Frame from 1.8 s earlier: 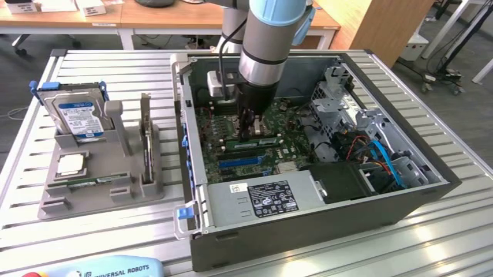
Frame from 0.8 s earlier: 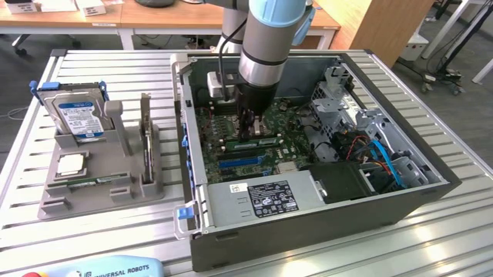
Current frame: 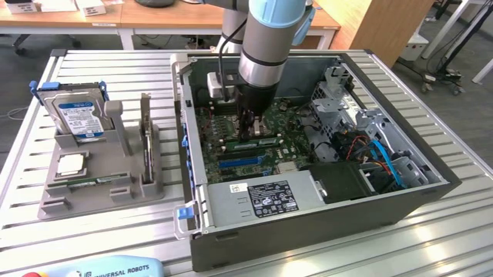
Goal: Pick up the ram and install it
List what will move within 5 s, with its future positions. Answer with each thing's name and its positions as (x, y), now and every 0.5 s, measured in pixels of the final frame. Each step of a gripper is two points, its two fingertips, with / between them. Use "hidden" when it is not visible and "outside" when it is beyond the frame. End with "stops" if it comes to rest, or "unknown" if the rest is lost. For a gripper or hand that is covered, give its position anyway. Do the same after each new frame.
gripper: (242, 141)/(242, 141) (242, 141)/(242, 141) (242, 141)/(242, 141) (243, 140)/(243, 140) (243, 137)/(243, 138) (244, 135)/(244, 135) (244, 132)/(244, 132) (245, 130)/(245, 130) (245, 130)/(245, 130) (247, 130)/(247, 130) (251, 130)/(251, 130)

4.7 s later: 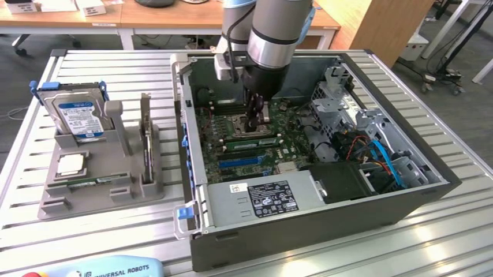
gripper: (249, 130)/(249, 130) (253, 129)/(253, 130) (258, 129)/(258, 129) (262, 129)/(262, 129) stops

